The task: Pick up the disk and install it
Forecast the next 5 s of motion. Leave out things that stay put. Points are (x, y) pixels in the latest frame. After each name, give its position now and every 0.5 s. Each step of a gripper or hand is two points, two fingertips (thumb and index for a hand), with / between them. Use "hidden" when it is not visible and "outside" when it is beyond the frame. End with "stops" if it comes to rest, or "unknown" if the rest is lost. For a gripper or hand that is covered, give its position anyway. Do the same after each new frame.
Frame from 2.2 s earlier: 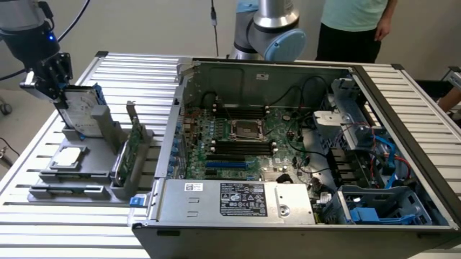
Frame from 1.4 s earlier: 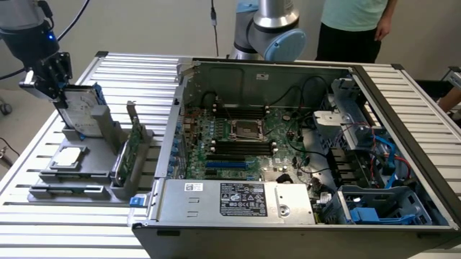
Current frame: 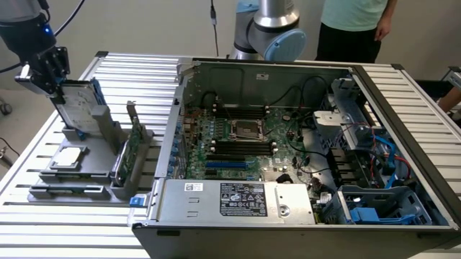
hard disk in blue caddy: (81, 107) (79, 104) (78, 101) (77, 97) (74, 91) (72, 84) (70, 75) (73, 68) (77, 61) (81, 54) (86, 47)
gripper: (68, 100)/(64, 106) (67, 97)/(62, 104) (65, 94)/(60, 100) (63, 90)/(58, 96) (60, 85)/(55, 91) (56, 77)/(50, 84) (52, 68)/(47, 74) (52, 58)/(47, 64) (55, 49)/(49, 55) (60, 42)/(54, 48) (67, 37)/(62, 43)

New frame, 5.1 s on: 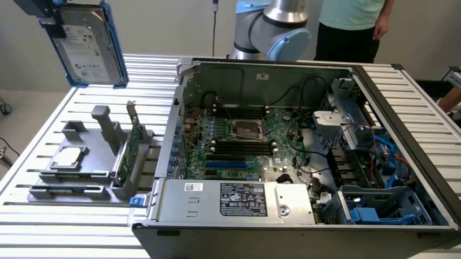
hard disk in blue caddy: (86, 46) (96, 45) (106, 44) (117, 43) (129, 43) (140, 42) (152, 42) (166, 43) (179, 44) (193, 45) (207, 45)
gripper: (69, 37)/(64, 43) (80, 36)/(75, 41) (90, 34)/(85, 40) (101, 33)/(97, 39) (112, 32)/(108, 39) (124, 32)/(120, 38) (136, 31)/(133, 37) (149, 30)/(146, 36) (162, 30)/(159, 36) (175, 31)/(173, 38) (188, 34)/(187, 40)

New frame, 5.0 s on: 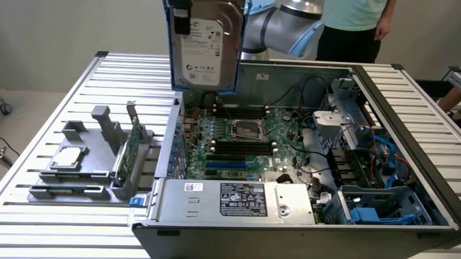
hard disk in blue caddy: (207, 45) (220, 48) (233, 51) (246, 55) (260, 59) (274, 63) (289, 67) (303, 72) (318, 76) (332, 81) (345, 86)
gripper: (188, 34)/(187, 40) (201, 37)/(201, 44) (214, 41)/(214, 48) (226, 44)/(227, 52) (239, 48)/(240, 56) (252, 52)/(254, 61) (266, 56)/(269, 65) (280, 60)/(284, 70) (294, 65)/(298, 74) (306, 70)/(311, 80) (318, 75)/(323, 85)

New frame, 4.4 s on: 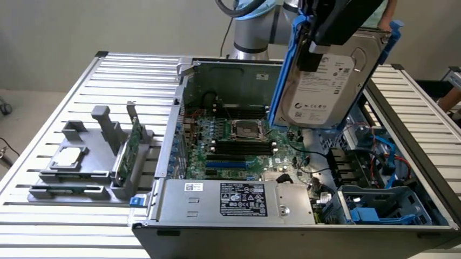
hard disk in blue caddy: (329, 80) (342, 85) (356, 91) (369, 97) (382, 104) (393, 112) (404, 121) (414, 131) (424, 141) (423, 145) (421, 150)
gripper: (304, 69)/(308, 78) (315, 74)/(321, 84) (328, 79)/(334, 90) (340, 85)/(347, 96) (353, 91)/(361, 103) (366, 98)/(376, 111) (380, 106)/(390, 120) (394, 117)/(404, 131) (404, 124)/(415, 139) (405, 131)/(416, 145) (402, 135)/(413, 150)

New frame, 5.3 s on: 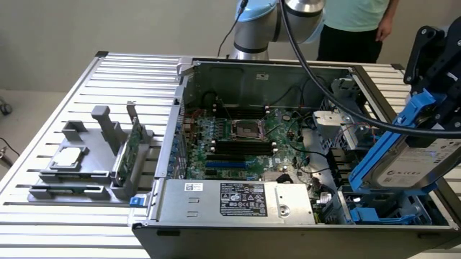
hard disk in blue caddy: (420, 153) (418, 156) (415, 159) (413, 162) (411, 165) (410, 166) (409, 167) (409, 167) (408, 168) stops
human hand: (376, 40)/(380, 41) (376, 40)/(380, 41) (376, 40)/(380, 41) (376, 40)/(380, 41) (376, 40)/(380, 41) (378, 38)/(381, 40) (379, 37)/(382, 39) (381, 35)/(384, 38) (381, 32)/(384, 36) (374, 22)/(378, 27) (374, 21)/(378, 25)
gripper: (401, 136)/(412, 150) (398, 140)/(408, 154) (396, 144)/(406, 158) (396, 147)/(405, 161) (395, 148)/(404, 162) (394, 148)/(404, 163) (394, 149)/(404, 163) (395, 150)/(404, 164) (393, 151)/(402, 165) (392, 152)/(401, 166) (390, 153)/(399, 167)

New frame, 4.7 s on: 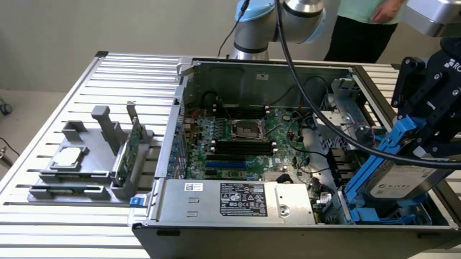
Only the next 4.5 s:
hard disk in blue caddy: (406, 169) (405, 171) (404, 172) (403, 173) (400, 174) (398, 175) (396, 176) (394, 177) (392, 178) (390, 180)
human hand: (372, 19)/(376, 24) (376, 22)/(380, 26) (382, 31)/(386, 34) (382, 35)/(386, 38) (380, 35)/(384, 38) outside outside outside outside outside
gripper: (391, 152)/(400, 166) (389, 153)/(398, 167) (388, 154)/(397, 168) (387, 155)/(396, 169) (385, 156)/(394, 171) (384, 157)/(392, 171) (382, 158)/(390, 172) (380, 159)/(388, 173) (377, 160)/(385, 174) (375, 161)/(382, 175)

